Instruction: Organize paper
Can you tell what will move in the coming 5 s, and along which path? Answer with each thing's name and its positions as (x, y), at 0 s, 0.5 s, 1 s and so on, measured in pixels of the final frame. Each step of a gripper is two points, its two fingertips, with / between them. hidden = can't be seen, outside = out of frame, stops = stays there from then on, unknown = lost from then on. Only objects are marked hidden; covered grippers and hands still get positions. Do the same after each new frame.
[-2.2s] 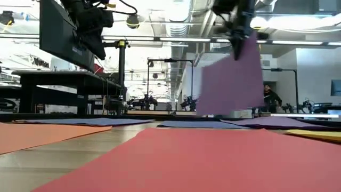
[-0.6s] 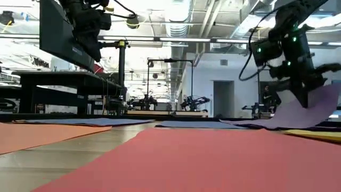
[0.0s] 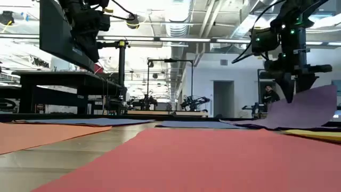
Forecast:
purple paper sheet: (295, 112) (294, 111) (284, 118) (278, 122) stops
yellow paper sheet: (83, 121) (83, 121) (83, 121) (83, 121) (83, 121) (83, 121) (83, 121) (83, 121) (83, 121) (84, 121) (89, 118)
left gripper: (95, 63)/(98, 62) (93, 63)/(95, 62) (92, 64)/(95, 63) (92, 64)/(94, 63) (91, 64)/(94, 63) (90, 68)/(93, 67) (87, 88)/(90, 87) (86, 108)/(89, 107) (91, 122)/(94, 121) stops
right gripper: (289, 103)/(296, 100) (283, 95)/(297, 94) (239, 86)/(251, 89) (206, 89)/(219, 94) (192, 111)/(205, 113) (179, 120)/(192, 121) (145, 112)/(160, 119) (125, 108)/(141, 120) (125, 111)/(140, 123) (124, 110)/(139, 121) (120, 103)/(132, 116)

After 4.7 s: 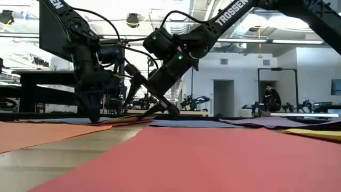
blue paper sheet: (90, 119) (91, 116) (91, 115) (92, 114) (93, 113) (93, 115) (91, 118) (116, 104) (160, 106) (194, 118) (202, 118)
yellow paper sheet: (85, 121) (92, 116) (92, 116) (92, 115) (89, 117) (83, 121) stops
left gripper: (93, 122)/(97, 122) (93, 122)/(96, 122) (93, 122)/(96, 122) (93, 122)/(96, 122) (93, 122)/(96, 122) (92, 122)/(96, 122) (89, 122)/(92, 122) (92, 105)/(96, 104) (98, 90)/(101, 89) (100, 87)/(104, 86) (100, 89)/(104, 87)
right gripper: (123, 108)/(137, 119) (117, 100)/(129, 113) (120, 97)/(131, 108) (120, 93)/(129, 104) (118, 87)/(129, 100) (118, 97)/(129, 110) (122, 110)/(127, 116) (143, 94)/(145, 95) (179, 94)/(182, 92) (208, 108)/(210, 106) (215, 110)/(218, 109)

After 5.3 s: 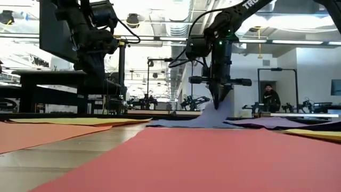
blue paper sheet: (202, 118) (199, 118) (195, 118) (193, 119) (192, 120) (191, 122) (193, 123) stops
left gripper: (100, 90)/(104, 89) (100, 90)/(104, 89) (100, 90)/(104, 89) (100, 90)/(104, 89) (100, 90)/(104, 89) (100, 90)/(103, 89) (100, 90)/(103, 89) (91, 95)/(94, 94) (86, 101)/(90, 100) (86, 109)/(89, 108) (84, 118)/(87, 118)
right gripper: (216, 110)/(218, 108) (214, 110)/(218, 108) (212, 110)/(219, 107) (209, 111)/(217, 108) (196, 115)/(205, 114) (184, 120)/(194, 120) (177, 111)/(187, 113) (151, 94)/(163, 100) (130, 100)/(144, 110) (125, 108)/(138, 120) (121, 110)/(133, 123)

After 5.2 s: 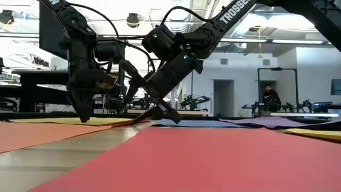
yellow paper sheet: (83, 121) (86, 119) (89, 117) (95, 108) (132, 72) (199, 33) (247, 69) (294, 104) (326, 130) (330, 135) (330, 135)
left gripper: (83, 122)/(86, 122) (83, 122)/(86, 122) (83, 121)/(86, 121) (85, 97)/(89, 97) (88, 57)/(92, 56) (84, 44)/(87, 42) stops
right gripper: (119, 111)/(131, 124) (119, 107)/(125, 120) (119, 105)/(121, 117) (128, 91)/(124, 99) (134, 67)/(129, 74) outside outside outside outside outside outside

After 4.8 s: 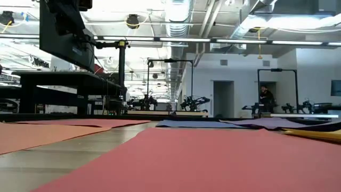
left gripper: (83, 42)/(86, 41) (83, 41)/(86, 40) (82, 41)/(86, 40) (82, 41)/(85, 40) (82, 41)/(85, 40) (82, 41)/(85, 40) (83, 41)/(86, 40) (83, 41)/(86, 40) (80, 50)/(83, 49) (71, 68)/(75, 67) (66, 88)/(70, 88)
right gripper: outside outside outside (291, 131)/(297, 130) (288, 129)/(293, 129) (289, 131)/(295, 131) (286, 130)/(292, 130) (253, 121)/(258, 120) (180, 97)/(191, 103) (150, 79)/(160, 88) (136, 68)/(145, 77)

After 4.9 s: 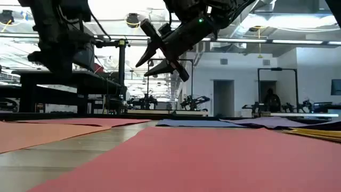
red paper sheet: (86, 122) (86, 122) (86, 122) (86, 122) (86, 122) (86, 121) (88, 117) (93, 116) stops
left gripper: (64, 84)/(68, 83) (73, 107)/(77, 106) (79, 117)/(83, 116) (79, 119)/(83, 118) (80, 120)/(83, 120) (82, 121)/(85, 121) (85, 121)/(89, 120) stops
right gripper: (136, 67)/(144, 76) (139, 71)/(149, 81) (126, 108)/(140, 115) (125, 110)/(137, 118) (123, 112)/(134, 122) (122, 114)/(132, 124) (123, 107)/(134, 117) (123, 103)/(135, 113) (123, 102)/(134, 112) stops

